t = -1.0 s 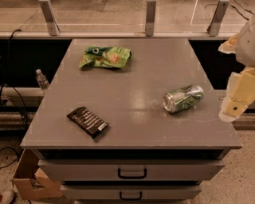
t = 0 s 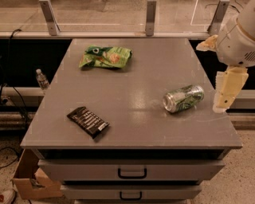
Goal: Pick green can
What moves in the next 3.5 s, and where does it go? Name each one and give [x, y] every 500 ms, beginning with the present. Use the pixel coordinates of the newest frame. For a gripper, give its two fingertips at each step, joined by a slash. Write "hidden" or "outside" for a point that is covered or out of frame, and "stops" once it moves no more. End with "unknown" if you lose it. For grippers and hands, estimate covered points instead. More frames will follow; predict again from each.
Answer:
green soda can: [183, 99] [183, 99] [183, 99] [183, 99] [183, 99] [183, 99] [185, 95] [186, 91]
robot gripper: [196, 48]/[218, 111] [184, 55]/[216, 110] [179, 63]/[216, 115] [174, 68]/[211, 118] [170, 74]/[206, 122] [172, 86]/[193, 114] [174, 86]/[189, 108] [176, 83]/[189, 104]

